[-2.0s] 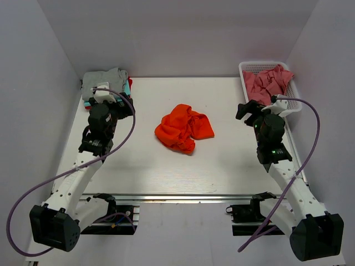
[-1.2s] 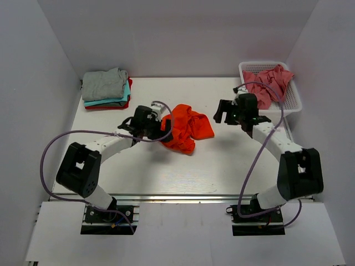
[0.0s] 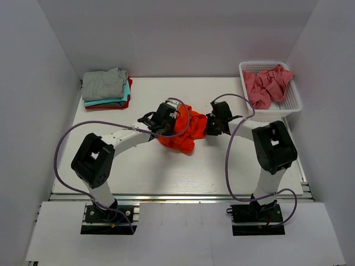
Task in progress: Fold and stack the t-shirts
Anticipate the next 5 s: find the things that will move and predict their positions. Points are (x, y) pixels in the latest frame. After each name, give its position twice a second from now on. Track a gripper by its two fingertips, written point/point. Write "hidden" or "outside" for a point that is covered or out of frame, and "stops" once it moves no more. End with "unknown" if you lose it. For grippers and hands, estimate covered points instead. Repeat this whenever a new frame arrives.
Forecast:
orange t-shirt: (183, 129) (183, 123) (175, 104) (175, 98) (174, 128) (171, 146) (172, 144) (172, 144) (172, 144) (172, 144) (173, 141)
robot's left gripper: (171, 131)/(171, 131) (155, 104)/(155, 104) (114, 71)/(114, 71) (90, 65)/(90, 65) (107, 72)/(107, 72) (137, 105)/(140, 105) (133, 90)/(150, 89) (127, 145)/(144, 143) (136, 149)/(152, 145) (135, 151)/(151, 147) (133, 148)/(149, 144)
robot's right gripper: (204, 133)/(204, 133) (226, 103)/(226, 103) (273, 75)/(273, 75) (308, 66)/(308, 66) (294, 80)/(294, 80) (243, 123)/(243, 123) (235, 108)/(252, 112) (197, 138)/(212, 132) (173, 153)/(181, 146) (179, 142)/(179, 142) (182, 100)/(182, 100)

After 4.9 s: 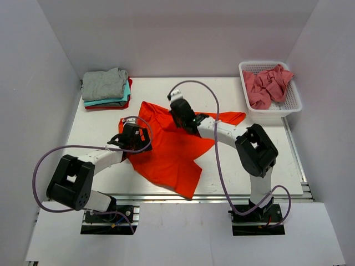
orange t-shirt: (172, 144) (175, 135) (178, 132) (179, 131) (179, 130) (181, 125) (180, 123) (180, 124) (180, 124) (180, 124) (179, 127)
robot's left gripper: (133, 150)/(150, 146) (133, 142)/(150, 139) (133, 137)/(149, 135) (135, 121)/(151, 120) (139, 119)/(155, 117) (147, 97)/(161, 96) (151, 95)/(165, 95) (125, 133)/(142, 129) (124, 170)/(137, 164) (134, 162)/(134, 162) (131, 171)/(131, 171)
robot's right gripper: (179, 118)/(179, 118) (198, 82)/(198, 82) (215, 65)/(219, 64) (210, 80)/(227, 78) (208, 116)/(223, 116) (207, 135)/(221, 137) (209, 137)/(225, 138) (225, 148)/(241, 154) (230, 147)/(246, 155) (231, 161)/(244, 168) (236, 165)/(236, 165)

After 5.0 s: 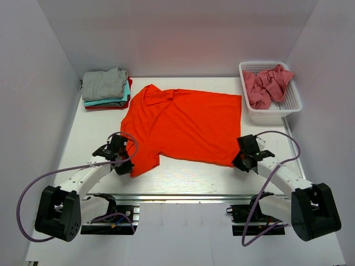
orange t-shirt: (179, 127) (181, 128) (182, 128) (181, 122) (182, 120) (183, 119) (183, 119) (181, 134) (181, 148) stops
robot's left gripper: (131, 171)/(131, 171) (135, 171)/(135, 171) (140, 136)/(140, 136) (138, 111)/(138, 111) (138, 104)/(138, 104) (130, 102)/(145, 98) (132, 125)/(147, 120) (125, 147)/(140, 140) (123, 145)/(139, 138) (132, 134)/(145, 131) (138, 134)/(150, 133)
robot's right gripper: (236, 165)/(236, 165) (239, 172)/(239, 172) (237, 148)/(237, 148) (239, 129)/(239, 129) (242, 129)/(242, 129) (234, 120)/(249, 127) (219, 128)/(234, 133) (222, 144)/(236, 152) (223, 144)/(239, 149) (221, 138)/(237, 142) (220, 140)/(236, 144)

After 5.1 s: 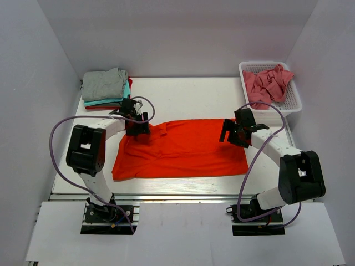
orange t-shirt: (181, 149) (181, 149) (180, 146) (180, 143) (180, 142) (180, 142) (180, 141) stops
robot's left gripper: (137, 134)/(149, 133) (142, 132)/(143, 132) (143, 123)/(143, 123) (143, 113)/(146, 113) (142, 116)/(153, 115) (160, 117)/(171, 122) (161, 121)/(161, 121) (162, 101)/(162, 101) (151, 79)/(163, 89) (145, 92)/(159, 99) (150, 105)/(155, 107)

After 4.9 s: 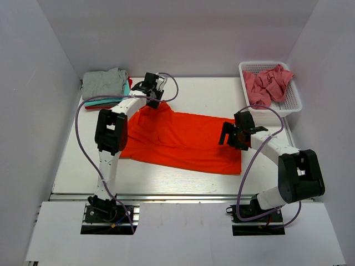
orange t-shirt: (178, 139) (178, 139) (177, 138) (177, 138) (177, 138) (176, 147) (176, 150) (177, 150) (177, 145) (177, 142) (177, 142)
robot's left gripper: (150, 104)/(155, 106) (153, 108)/(153, 108) (144, 76)/(148, 77) (132, 86)/(148, 88) (126, 124)/(142, 122) (118, 150)/(134, 144) (123, 119)/(140, 115) (145, 113)/(160, 113) (152, 103)/(166, 104) (148, 92)/(163, 95) (138, 90)/(152, 90)
robot's right gripper: (220, 143)/(235, 147) (220, 143)/(235, 147) (221, 143)/(237, 147) (221, 137)/(236, 141) (217, 137)/(232, 141) (218, 146)/(233, 151) (218, 134)/(234, 138) (217, 135)/(233, 138) (218, 135)/(233, 139) (217, 125)/(233, 128) (218, 122)/(234, 125)

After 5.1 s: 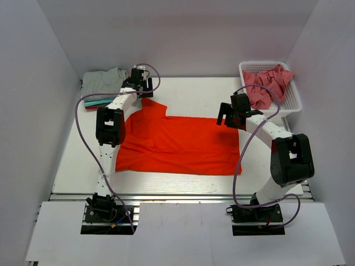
orange t-shirt: (177, 142) (177, 142) (177, 142) (176, 142) (176, 141) (176, 144) (175, 150) (175, 152) stops
robot's left gripper: (137, 95)/(150, 95) (143, 98)/(144, 98) (144, 100)/(144, 100) (146, 92)/(146, 92) (145, 94)/(145, 94) (138, 100)/(138, 100) (130, 128)/(130, 128) (131, 158)/(131, 158) (123, 157)/(138, 150) (132, 134)/(147, 129) (131, 138)/(145, 132)
robot's right gripper: (219, 123)/(235, 126) (221, 122)/(237, 126) (221, 116)/(237, 121) (223, 116)/(236, 121) (230, 120)/(230, 120) (234, 119)/(234, 119) (233, 126)/(233, 126) (235, 140)/(236, 140) (230, 142)/(247, 148) (177, 140)/(190, 133) (149, 150)/(154, 141)

